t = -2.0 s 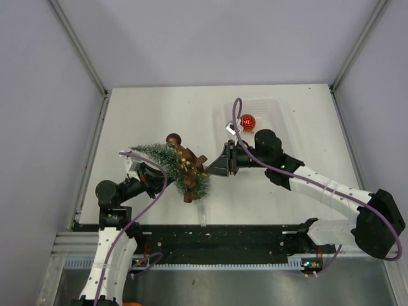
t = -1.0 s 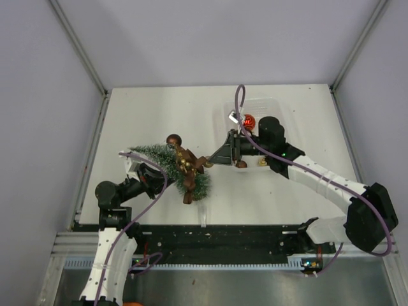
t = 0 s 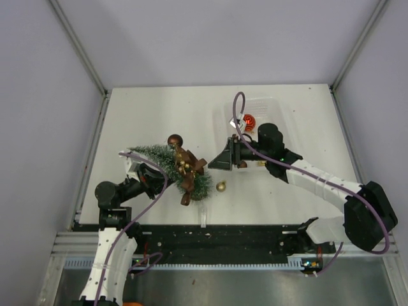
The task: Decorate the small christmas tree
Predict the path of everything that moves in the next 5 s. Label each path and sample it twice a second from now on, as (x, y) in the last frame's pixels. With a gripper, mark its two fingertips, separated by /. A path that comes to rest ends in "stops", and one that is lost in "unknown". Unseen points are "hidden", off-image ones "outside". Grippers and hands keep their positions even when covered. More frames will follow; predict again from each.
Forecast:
small gold bauble: (221, 187) (269, 196) (325, 214) (357, 215) hidden hidden hidden hidden hidden hidden hidden
pine cone ornament: hidden (238, 149) (239, 151) (239, 153) (240, 149) (237, 151) (214, 163) (210, 164) (208, 167) (211, 169) (206, 171)
robot's right gripper: (209, 165)/(212, 161) (226, 145)/(235, 146) (240, 141)/(253, 143) (236, 146)/(245, 147) (239, 148)/(240, 148) (239, 137)/(240, 137) (211, 153)/(211, 153) (207, 150)/(208, 150) (207, 157)/(208, 157) (211, 159)/(211, 159) (203, 163)/(204, 163)

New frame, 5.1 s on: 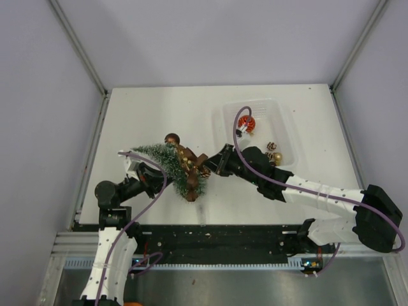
pine cone ornament: (205, 172) (226, 182) (239, 182) stops
small brown bauble: hidden hidden (240, 166) (240, 166) (240, 166) (240, 162) (234, 143) (214, 156) (209, 159) (210, 155) (206, 151)
robot's right gripper: (203, 162)/(203, 162) (202, 161)/(207, 162) (226, 143)/(235, 146) (244, 147)/(255, 150) (237, 164)/(247, 166) (238, 166)/(246, 167) (231, 142)/(238, 142) (209, 157)/(215, 156) (202, 160)/(208, 160) (206, 154)/(212, 155) (202, 149)/(209, 151)

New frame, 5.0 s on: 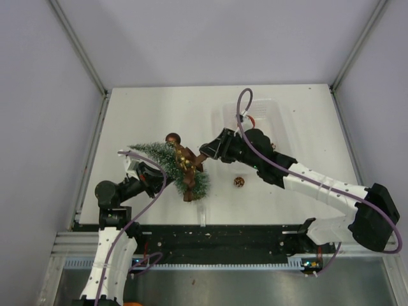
small brown bauble: (205, 150) (209, 159) (211, 166) (210, 167) (208, 161) (206, 155) (202, 154) (206, 161) (210, 165) (212, 165) (207, 159)
robot's right gripper: (202, 149)/(209, 150) (199, 158)/(207, 159) (208, 164)/(216, 165) (206, 168)/(215, 168) (203, 157)/(211, 157) (201, 154)/(210, 154) (198, 150)/(207, 151) (201, 158)/(210, 159) (211, 166)/(220, 166) (207, 164)/(215, 165) (202, 157)/(211, 158)

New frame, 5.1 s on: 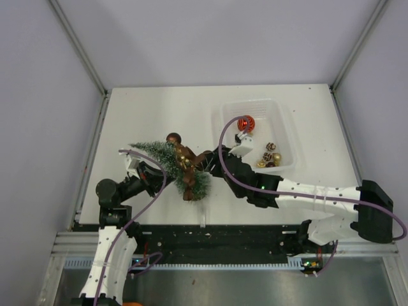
small christmas tree: (177, 165) (177, 165) (177, 165) (176, 163) (173, 158) (171, 156) (170, 155) (167, 154) (167, 154) (168, 155) (170, 156)
small brown bauble: (207, 157) (204, 159) (208, 164) (211, 165) (201, 159) (201, 159) (200, 156) (196, 157) (198, 161) (200, 163) (203, 162)
clear battery pack: (203, 215) (203, 215) (203, 215) (203, 213) (202, 208) (202, 205) (202, 203) stops
robot's left gripper: (177, 175)/(177, 175) (177, 175)/(177, 175) (177, 175)/(177, 175) (177, 174)/(177, 174) (174, 167)/(174, 167) (171, 163)/(171, 163) stops
robot's right gripper: (203, 155)/(212, 157) (199, 154)/(208, 157) (204, 161)/(213, 163) (208, 162)/(217, 165) (195, 155)/(204, 157) (199, 156)/(208, 158) (197, 153)/(206, 156) (191, 153)/(200, 156) (195, 159)/(205, 161) (196, 160)/(211, 163) (224, 142)/(241, 147)

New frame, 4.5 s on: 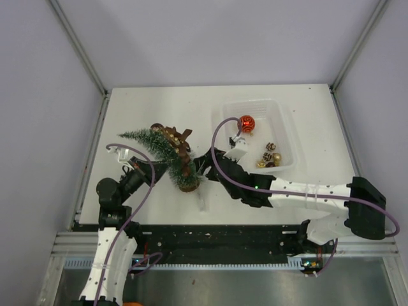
small christmas tree: (168, 155) (170, 156) (172, 157) (176, 161) (178, 161) stops
small brown bauble: (200, 163) (203, 162) (191, 151) (155, 158) (128, 174) (113, 181) (108, 175) (111, 174) (119, 178) (119, 179) (115, 179)
large red patterned bauble: (246, 124) (246, 124) hidden hidden (247, 124) (242, 88) (177, 81) (137, 105) (128, 117) (127, 126) (129, 131)
clear battery pack: (201, 200) (201, 201) (201, 203) (202, 208) (203, 209) stops
robot's left gripper: (170, 162)/(170, 162) (171, 163)/(171, 163) (172, 165)/(172, 165) (177, 170)/(177, 170) stops
robot's right gripper: (196, 160)/(211, 163) (223, 143)/(240, 148) (238, 120)/(259, 124) (238, 121)/(257, 120) (242, 121)/(255, 121) (238, 87)/(252, 88) (176, 79)/(186, 73) (133, 106)/(142, 97) (126, 119)/(133, 108) (125, 129)/(132, 118) (126, 136)/(134, 126)

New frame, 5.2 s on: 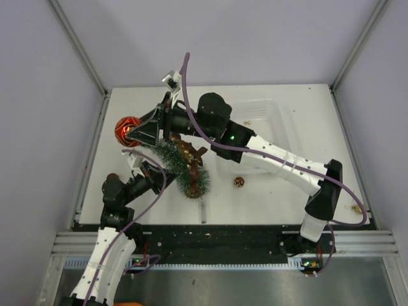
large red patterned bauble: (130, 131) (131, 130) (131, 129) (135, 130) (146, 130) (162, 126) (166, 126) (149, 134) (138, 140) (141, 139) (142, 135)
robot's right gripper: (127, 134)/(134, 124) (128, 132)/(135, 122) (128, 131)/(136, 120) (130, 130)/(138, 119) (141, 135)/(149, 124) (160, 128)/(168, 118) (169, 128)/(178, 119) (179, 125)/(189, 118) (188, 126)/(199, 118) (208, 132)/(227, 129) (221, 138)/(243, 135)

